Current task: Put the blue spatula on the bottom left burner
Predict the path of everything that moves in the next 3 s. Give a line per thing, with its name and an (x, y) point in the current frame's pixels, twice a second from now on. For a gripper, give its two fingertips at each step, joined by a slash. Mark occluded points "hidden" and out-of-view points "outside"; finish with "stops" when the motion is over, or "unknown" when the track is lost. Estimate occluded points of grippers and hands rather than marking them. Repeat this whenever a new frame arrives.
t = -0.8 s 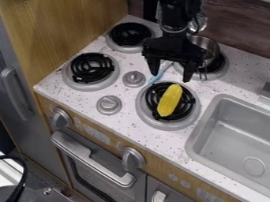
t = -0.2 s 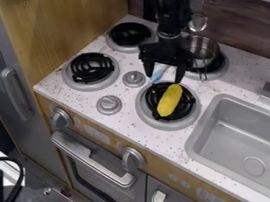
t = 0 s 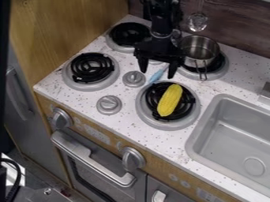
blue-handled spatula: (160, 73) (160, 73) (160, 73) (159, 70) (143, 59) (106, 56) (88, 61)
black robot gripper: (143, 72)/(170, 78) (143, 70)/(168, 73) (148, 73)/(169, 76) (152, 73)/(166, 75) (137, 63)/(146, 65) (100, 59)/(109, 60) (81, 61)/(92, 63)

